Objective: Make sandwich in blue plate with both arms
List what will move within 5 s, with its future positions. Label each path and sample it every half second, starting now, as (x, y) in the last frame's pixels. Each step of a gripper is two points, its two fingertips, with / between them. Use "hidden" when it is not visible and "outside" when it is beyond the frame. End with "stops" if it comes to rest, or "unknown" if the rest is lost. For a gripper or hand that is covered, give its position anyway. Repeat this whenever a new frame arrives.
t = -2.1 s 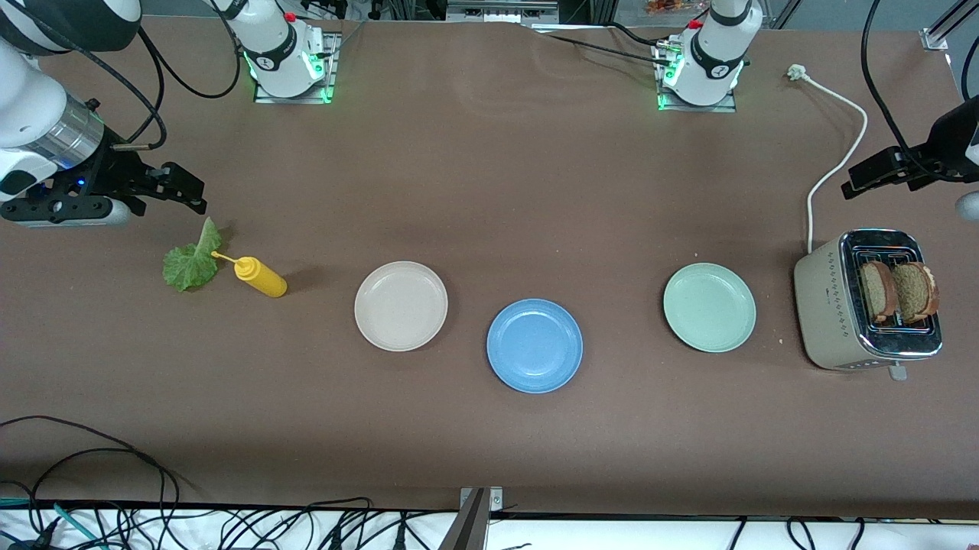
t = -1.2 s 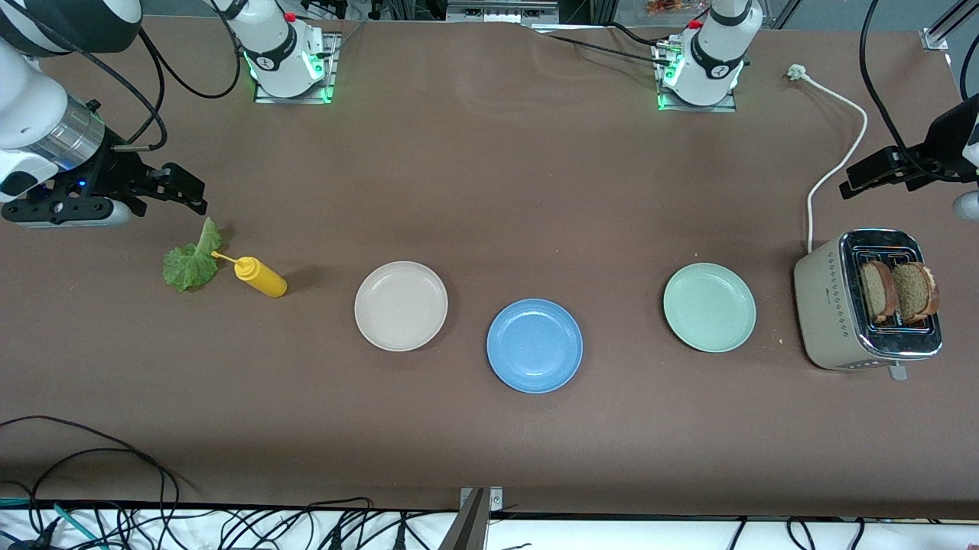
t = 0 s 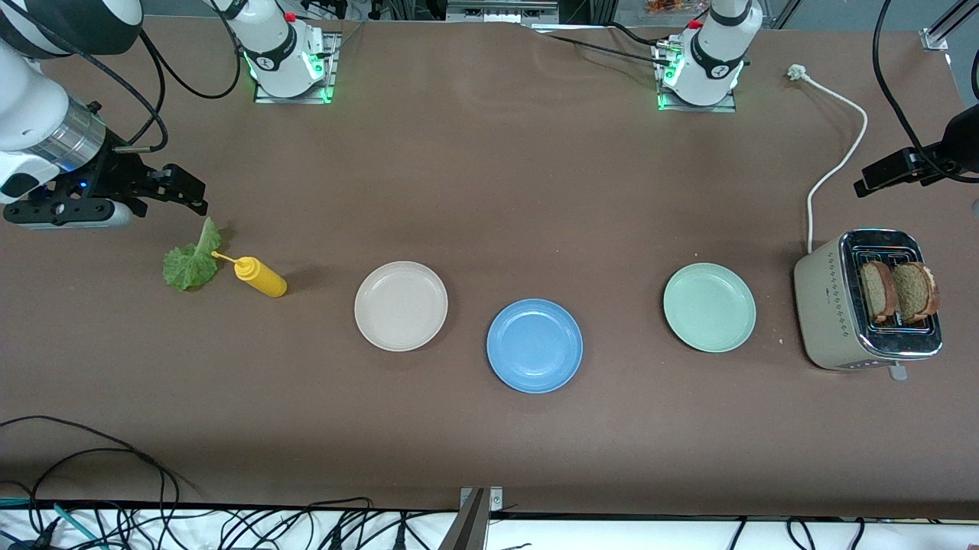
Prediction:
slice of bread: (872, 293) (872, 293) (872, 293) (872, 293) (872, 293) (872, 293) (872, 293) (872, 293) (874, 290) (882, 277) (891, 252)
robot's left gripper: (858, 189)/(917, 179) (863, 208)/(920, 195) (865, 239)/(922, 224) (870, 249)/(925, 233) (870, 276)/(924, 263) (861, 292)/(912, 284) (861, 291)/(909, 288) (870, 290)/(892, 289) (878, 288)/(884, 288) (896, 270)/(901, 270) (918, 237)/(923, 237)

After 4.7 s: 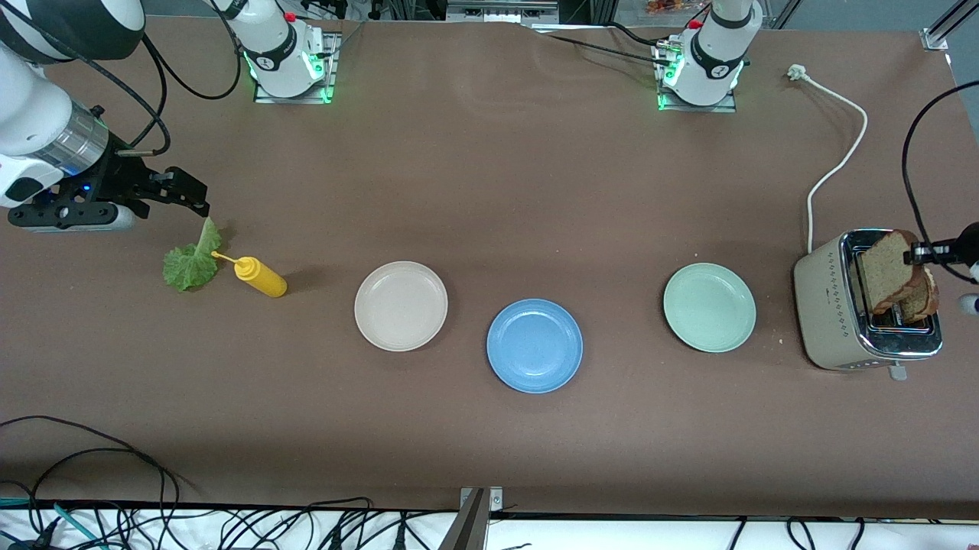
slice of bread: (886, 270) (893, 244) (881, 243) (836, 250) (746, 263) (655, 276) (563, 289) (541, 303) (526, 316) (520, 323) (520, 324)
robot's left gripper: (907, 258)/(912, 258) (918, 231)/(923, 231) (905, 228)/(910, 228) (859, 238)/(863, 239) (767, 249)/(770, 249) (669, 264)/(671, 264) (584, 283)/(586, 283) (544, 295)/(546, 295) (538, 311)/(540, 311) stops
robot's right gripper: (148, 214)/(203, 212) (148, 214)/(203, 212) (148, 214)/(203, 212) (147, 214)/(203, 212) (147, 214)/(202, 212) (146, 214)/(202, 213) (146, 214)/(201, 213) (146, 214)/(201, 213) (145, 214)/(200, 213) (121, 222)/(177, 219) (95, 239)/(151, 239)

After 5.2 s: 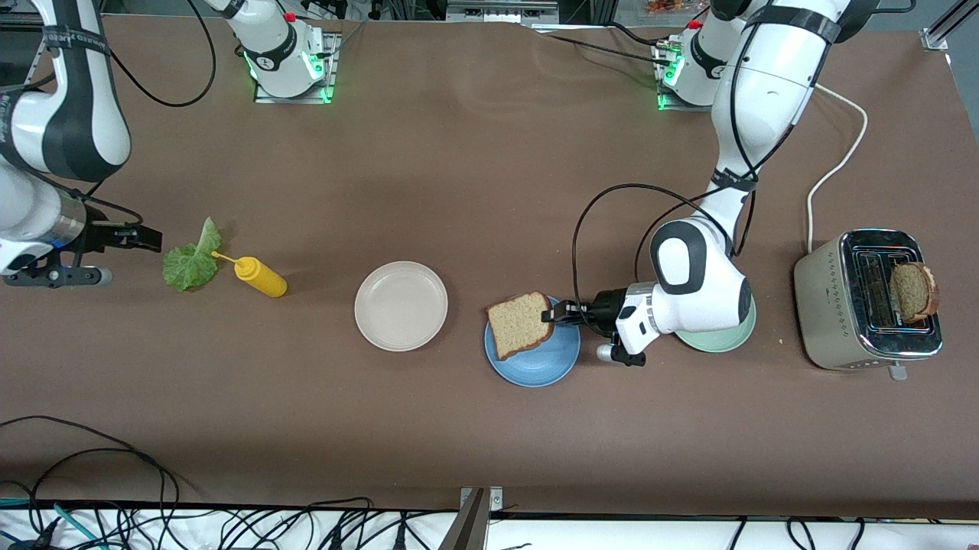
slice of bread: (520, 324) (523, 325) (529, 328) (531, 331) (531, 332) (534, 335) stops
green lettuce leaf: (193, 261) (193, 261) (193, 261) (193, 261) (192, 262) (187, 266) (171, 266) (164, 264) (192, 258) (272, 256) (371, 271)
robot's left gripper: (542, 316)/(544, 317) (548, 320)/(550, 321) (553, 322)/(555, 323) (556, 325)/(558, 325) (553, 324)/(555, 325) (552, 324)/(563, 330) (577, 335)/(599, 345) (616, 336)/(645, 349) (715, 289)/(756, 302) (766, 221)/(815, 232) (804, 164)/(859, 171)
robot's right gripper: (104, 247)/(156, 247) (131, 248)/(177, 249) (149, 242)/(191, 244) (169, 238)/(206, 243) (183, 238)/(212, 241) (196, 243)/(198, 243) (175, 240)/(177, 240) (160, 239)/(162, 239) (199, 228)/(201, 228) (283, 222)/(285, 222) (388, 236)/(391, 235)

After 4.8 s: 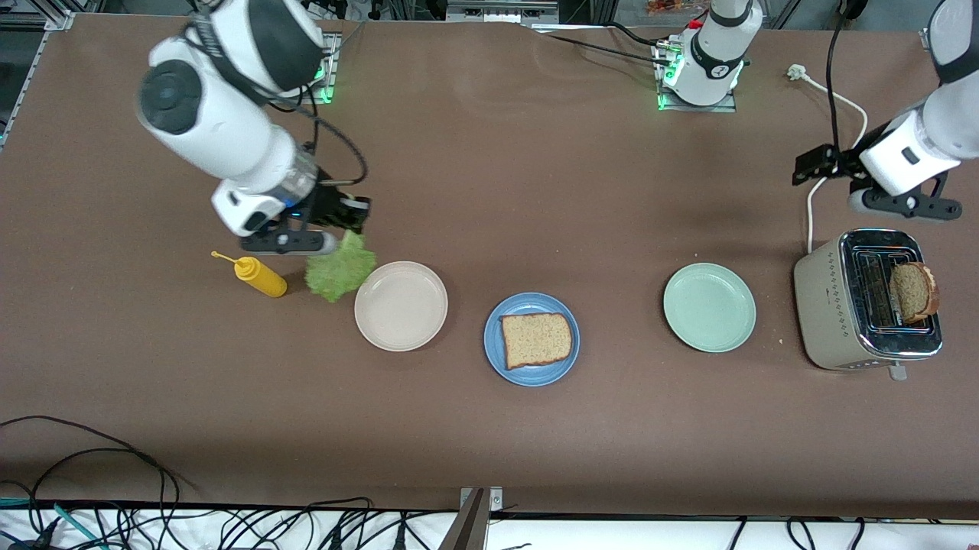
green lettuce leaf: (341, 266) (439, 284) (496, 303) (522, 319) (531, 333) (533, 342) stops
robot's left gripper: (796, 181)/(849, 189) (824, 136)/(882, 142) (847, 113)/(910, 115) (858, 115)/(924, 114) (872, 127)/(940, 118) (881, 134)/(950, 133) stops
robot's right gripper: (354, 230)/(356, 230) (453, 254)/(455, 253) (498, 278)/(500, 277) (514, 289)/(516, 288) (520, 311)/(522, 310) (519, 321)/(521, 320) (514, 326)/(529, 312) (501, 328)/(528, 305) (474, 314)/(512, 290) (389, 302)/(437, 284) (289, 269)/(347, 260)

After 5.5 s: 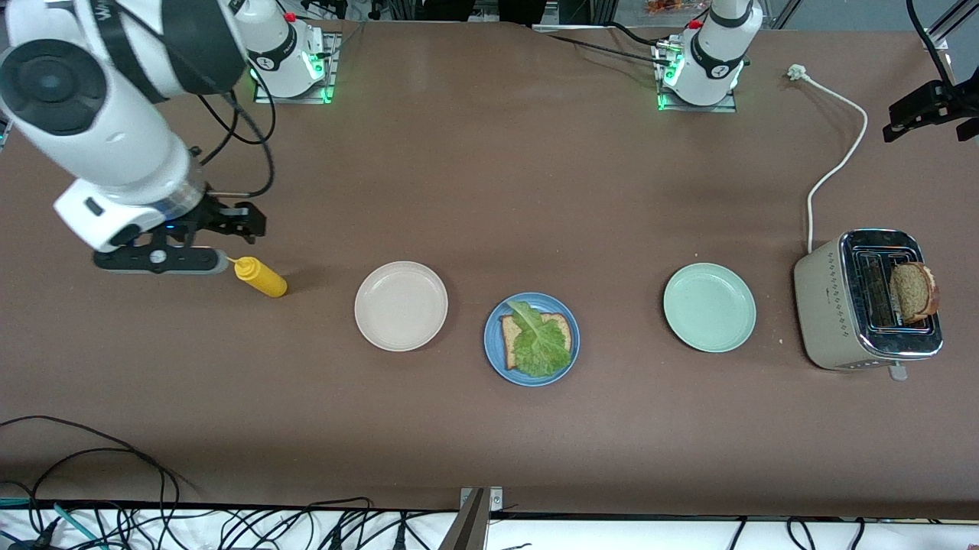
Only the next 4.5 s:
robot's right gripper: (184, 237)/(248, 239) (157, 240)/(218, 243) (178, 233)/(231, 237) (183, 236)/(231, 236) (172, 258)/(212, 243) (180, 281)/(210, 251) (194, 279)/(213, 243) (191, 271)/(203, 232) (212, 272)/(219, 232) (226, 280)/(232, 240)

